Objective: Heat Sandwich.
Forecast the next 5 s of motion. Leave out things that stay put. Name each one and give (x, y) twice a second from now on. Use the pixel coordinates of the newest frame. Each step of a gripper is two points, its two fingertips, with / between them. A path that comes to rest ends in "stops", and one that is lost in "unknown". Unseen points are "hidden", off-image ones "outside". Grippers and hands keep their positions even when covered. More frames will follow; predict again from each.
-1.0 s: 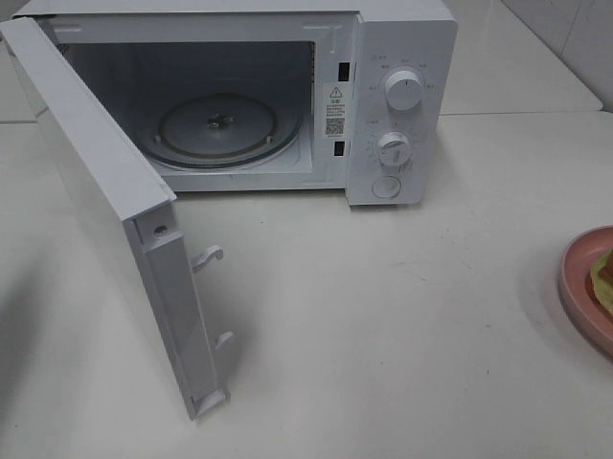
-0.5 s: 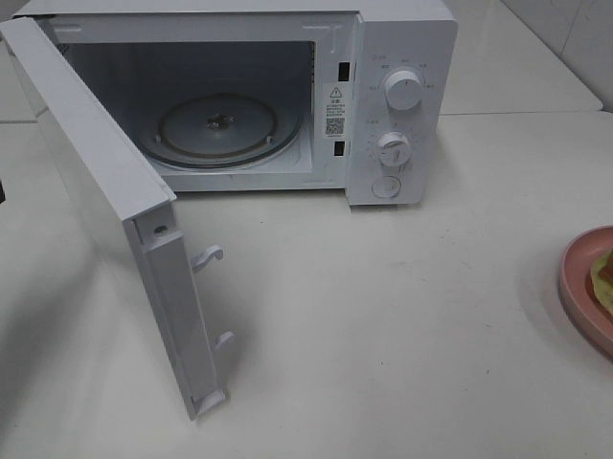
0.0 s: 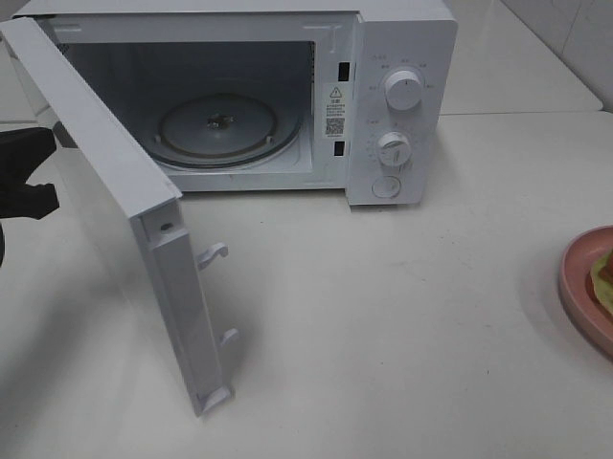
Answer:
white microwave door: (114, 202) (173, 167) (185, 142) (193, 123) (193, 115) stops
black robot gripper: (53, 140)/(57, 199) (117, 133)/(125, 186) (178, 122)/(203, 169) (239, 108)/(274, 149) (292, 88)/(330, 126) (271, 111)/(308, 146) (254, 148)/(284, 181) (244, 215)/(258, 246) (156, 205)/(175, 248) (103, 199)/(125, 250) outside

